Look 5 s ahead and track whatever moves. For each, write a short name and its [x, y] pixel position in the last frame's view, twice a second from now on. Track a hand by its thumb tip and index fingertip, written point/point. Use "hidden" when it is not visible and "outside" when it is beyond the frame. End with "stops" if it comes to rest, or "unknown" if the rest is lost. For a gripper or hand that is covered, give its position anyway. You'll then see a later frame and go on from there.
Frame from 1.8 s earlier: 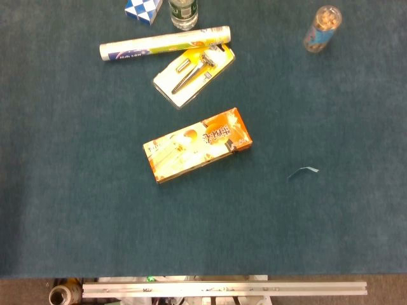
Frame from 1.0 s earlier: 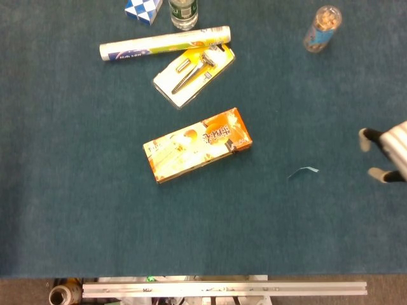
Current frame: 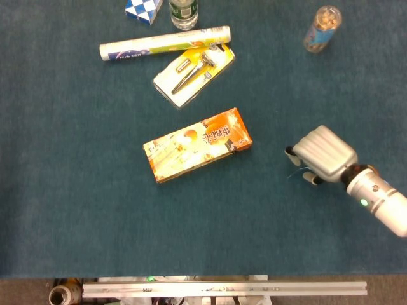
light blue sticky label: [303, 170] [303, 170] [302, 169] [290, 160] [261, 144] [231, 140] [206, 141] [193, 144] stops
right robot hand: [305, 175]/[298, 164] [299, 174]/[294, 166] [296, 173]/[292, 168] [284, 163]/[282, 160] [253, 146]/[252, 143] [224, 143]/[223, 140] [200, 142]/[199, 139] [189, 142]/[187, 139] [194, 133]/[183, 117] [270, 104]/[260, 86] [347, 86]/[337, 66]

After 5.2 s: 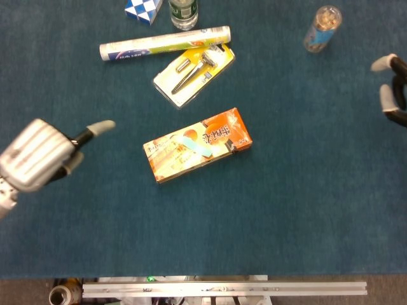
left robot hand: [81, 154]/[113, 124] [133, 164]/[171, 144] [156, 162]/[199, 143] [167, 161]/[206, 147] [176, 162]/[210, 152] [175, 164]/[208, 155] [174, 162]/[206, 151] [176, 164]/[208, 152] [176, 166]/[208, 155] [174, 167]/[206, 156] [173, 168]/[206, 157]
right robot hand: [384, 87]/[373, 68] [400, 90]/[387, 74] [406, 90]/[395, 72] [406, 91]/[401, 72] outside outside outside outside outside outside outside

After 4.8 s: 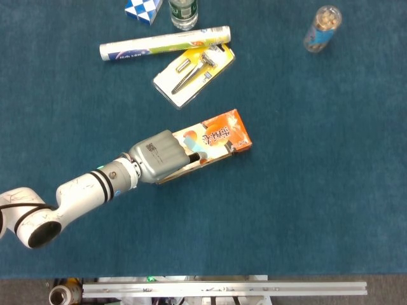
left robot hand: [173, 168]/[205, 156] [173, 168]/[206, 158] [174, 169]/[207, 158] [177, 167]/[210, 157] [179, 166]/[211, 155] [178, 164]/[210, 153] [172, 164]/[205, 151] [169, 165]/[202, 152] [171, 167]/[203, 156] [170, 169]/[203, 156] [140, 156]/[181, 124]

